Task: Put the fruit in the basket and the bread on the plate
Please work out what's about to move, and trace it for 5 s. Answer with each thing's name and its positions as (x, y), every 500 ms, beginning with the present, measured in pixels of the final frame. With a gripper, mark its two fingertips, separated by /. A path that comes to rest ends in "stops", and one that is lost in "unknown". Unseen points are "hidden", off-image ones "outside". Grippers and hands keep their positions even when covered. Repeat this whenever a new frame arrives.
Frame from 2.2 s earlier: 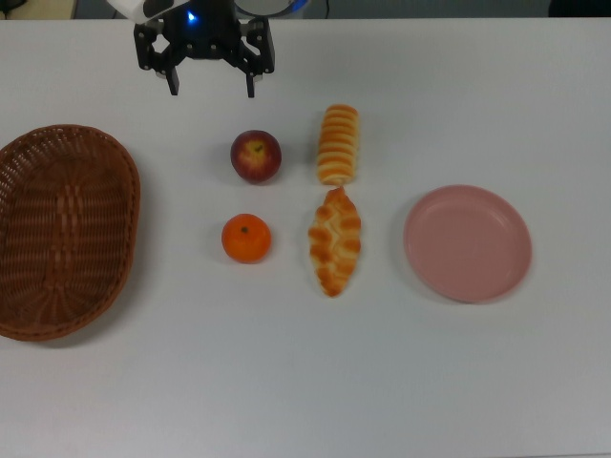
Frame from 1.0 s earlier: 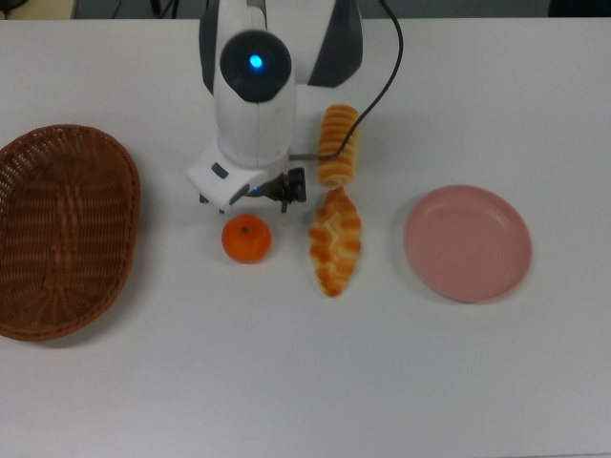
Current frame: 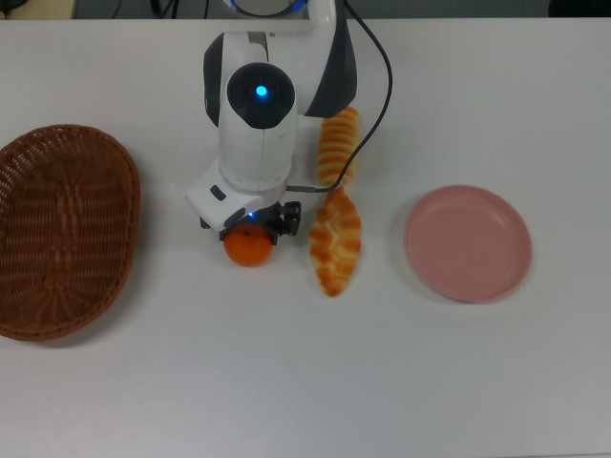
orange: (248, 242) (173, 219) (87, 220) (70, 252) (83, 276) (83, 260) stops
pointed braided bread: (335, 241) (335, 241) (335, 241) (335, 241) (335, 241) (335, 241) (335, 241) (334, 241) (328, 243) (331, 242) (399, 218)
gripper: (226, 237)/(272, 241) (169, 212)/(220, 224) (35, 185)/(89, 200) (57, 247)/(106, 261) (34, 246)/(94, 265) (151, 202)/(215, 210) (295, 206)/(355, 209) (297, 223)/(350, 223) (308, 227)/(338, 227) (312, 229)/(322, 230) (393, 202)/(404, 202)

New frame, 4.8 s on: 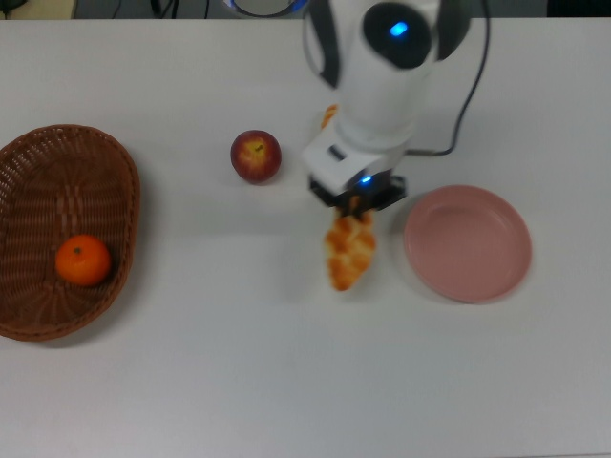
pointed braided bread: (351, 234) (485, 191) (489, 230) (475, 242) stops
gripper: (337, 219)/(348, 220) (478, 173)/(489, 173) (485, 216)/(496, 216) (475, 216)/(510, 217) (372, 149)/(430, 164) (287, 161)/(348, 155) (263, 155)/(318, 154) (216, 142)/(270, 147) (224, 145)/(277, 151) (223, 154)/(275, 159) (222, 155)/(271, 161)

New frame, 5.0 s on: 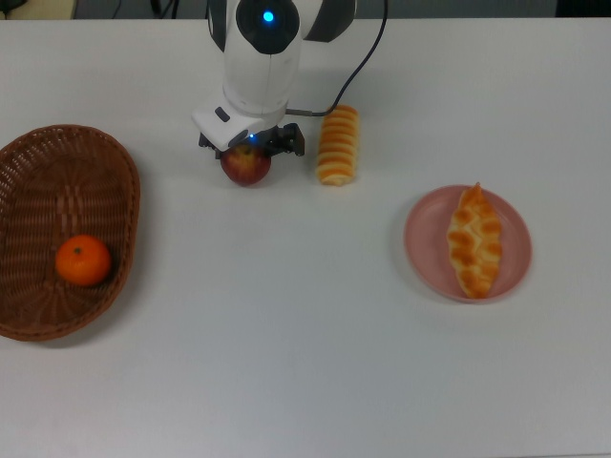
red apple: (245, 159) (232, 161) (212, 164) (206, 164) (208, 166) (206, 166) (187, 160) (84, 140) (70, 194) (80, 209) (82, 208)
gripper: (221, 155)/(271, 161) (209, 155)/(259, 162) (186, 152)/(236, 160) (191, 157)/(230, 164) (180, 151)/(234, 159) (184, 157)/(237, 164) (172, 157)/(221, 165) (63, 130)/(117, 144) (51, 182)/(100, 197) (93, 181)/(150, 192) (285, 176)/(339, 175)

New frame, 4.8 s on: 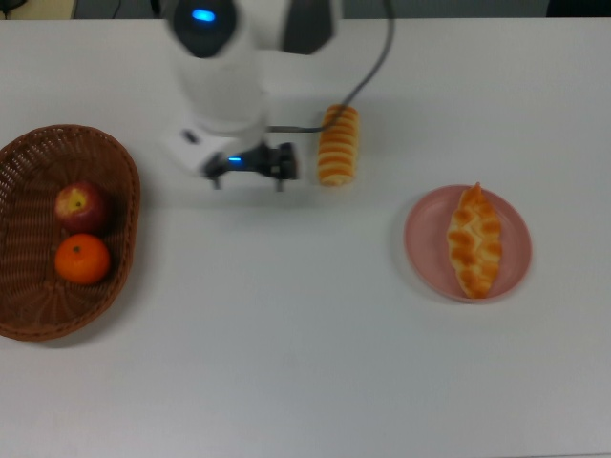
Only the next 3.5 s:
ridged bread roll: (338, 145) (338, 145) (338, 145) (349, 152) (388, 167) (425, 196) (435, 214) (432, 227)
gripper: (211, 185)/(269, 187) (317, 163)/(368, 159) (316, 157)/(357, 155) (332, 162)/(348, 162) (375, 180)/(387, 181) (429, 220)/(441, 221) (419, 227)/(449, 231) (402, 173)/(464, 184)

